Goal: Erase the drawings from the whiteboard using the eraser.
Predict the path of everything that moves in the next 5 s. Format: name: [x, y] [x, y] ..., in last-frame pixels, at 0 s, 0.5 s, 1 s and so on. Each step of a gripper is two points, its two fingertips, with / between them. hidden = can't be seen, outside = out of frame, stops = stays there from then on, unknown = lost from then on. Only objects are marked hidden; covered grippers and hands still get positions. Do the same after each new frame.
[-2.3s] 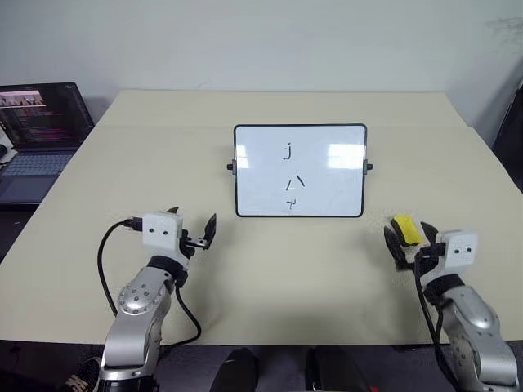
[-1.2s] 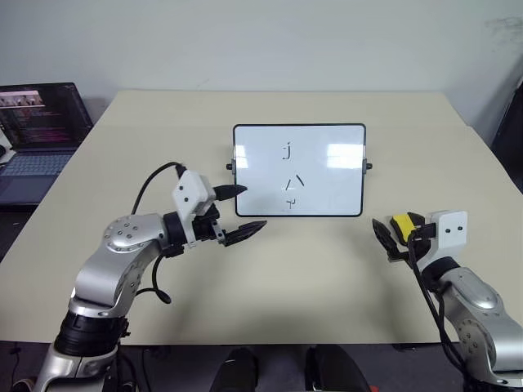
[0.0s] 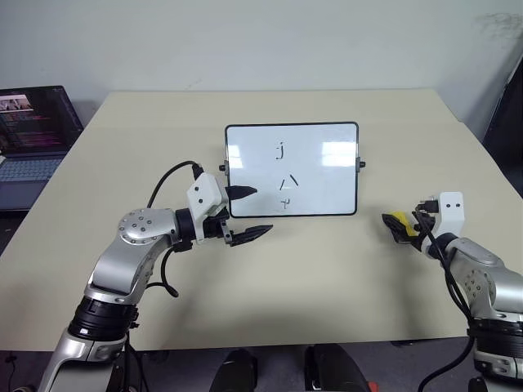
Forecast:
yellow and black eraser: [400, 226] [402, 225] [392, 214] [352, 179] [301, 139] [282, 148] [280, 150] [278, 155] [284, 148] [275, 153] [261, 156]
left gripper: [257, 190]/[274, 225] [256, 191]/[273, 225] [240, 183]/[261, 213] [213, 164]/[241, 187] [204, 154]/[234, 174] [209, 157]/[238, 178] [211, 158]/[239, 179] [213, 159]/[241, 179] [214, 160]/[243, 180] [214, 163]/[242, 182] [214, 165]/[243, 184]
right gripper: [382, 214]/[413, 212] [386, 215]/[410, 213] [378, 207]/[396, 202] [339, 176]/[356, 166] [289, 139]/[306, 127] [273, 150]/[288, 138] [271, 152]/[286, 140] [268, 158]/[284, 145] [275, 151]/[290, 138] [267, 156]/[282, 143] [253, 160]/[268, 147]

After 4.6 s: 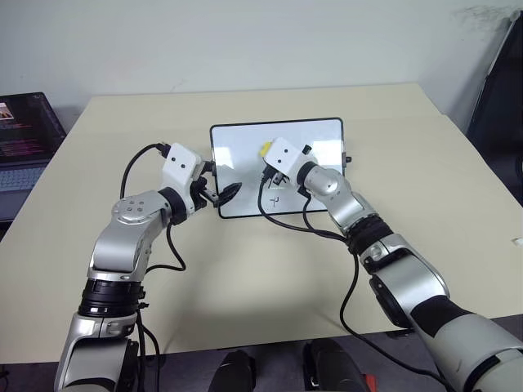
yellow and black eraser: [272, 155] [258, 157] [281, 154] [325, 203] [324, 209] [291, 167] [278, 172] [285, 165] [293, 160] [289, 168] [286, 176]
left gripper: [214, 163]/[242, 183] [214, 166]/[244, 185] [214, 172]/[242, 192] [215, 187]/[241, 205] [206, 197]/[233, 213] [203, 187]/[231, 204] [204, 187]/[232, 205] [204, 189]/[232, 207] [205, 191]/[233, 209] stops
right gripper: [264, 158]/[279, 145] [251, 160]/[265, 147] [265, 153]/[280, 140] [306, 200]/[324, 188] [309, 208]/[321, 194] [278, 167]/[290, 153] [267, 173]/[277, 159] [276, 168]/[286, 154] [284, 164]/[293, 148] [279, 171]/[288, 156] [277, 178]/[284, 163]

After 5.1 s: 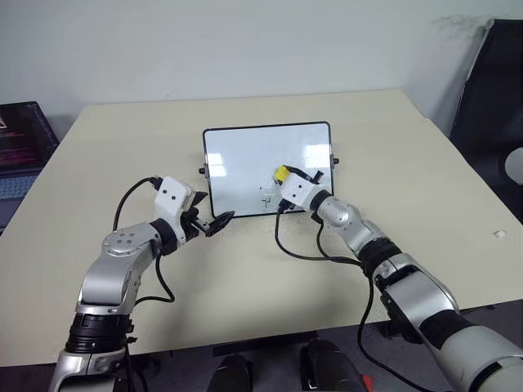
yellow and black eraser: [286, 177] [279, 184] [275, 169] [271, 154] [261, 158] [266, 167] [271, 173] [279, 167] [286, 161] [273, 180] [265, 174]
left gripper: [208, 193]/[235, 211] [208, 193]/[235, 211] [209, 193]/[236, 211] [210, 194]/[237, 212] [210, 194]/[237, 212] [211, 194]/[237, 212] [211, 195]/[237, 213] [210, 196]/[235, 215] [209, 197]/[233, 218] [205, 205]/[228, 227] [205, 208]/[227, 230]
right gripper: [276, 180]/[284, 165] [270, 187]/[275, 172] [266, 173]/[271, 157] [262, 158]/[267, 142] [252, 161]/[259, 146] [252, 168]/[264, 154] [254, 173]/[269, 161] [264, 168]/[276, 154] [273, 163]/[283, 147] [261, 184]/[267, 168] [252, 178]/[260, 161]

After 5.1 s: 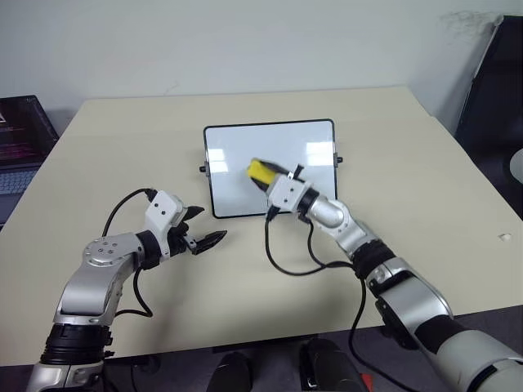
yellow and black eraser: [263, 173] [274, 175] [275, 190] [274, 204] [293, 197] [279, 204] [265, 205] [273, 203] [303, 204] [328, 200] [353, 212]
left gripper: [205, 209]/[227, 231] [206, 209]/[228, 231] [207, 210]/[229, 232] [208, 212]/[230, 234] [207, 214]/[230, 236] [208, 216]/[231, 237] [209, 216]/[232, 237] [212, 216]/[235, 237] [218, 211]/[240, 233] [239, 206]/[258, 233] [271, 204]/[285, 237]
right gripper: [250, 177]/[259, 160] [262, 178]/[267, 161] [264, 194]/[267, 179] [264, 210]/[264, 194] [284, 203]/[285, 187] [271, 210]/[270, 195] [258, 212]/[256, 196] [265, 210]/[265, 194] [295, 210]/[296, 195] [316, 202]/[327, 187] [341, 206]/[358, 197]

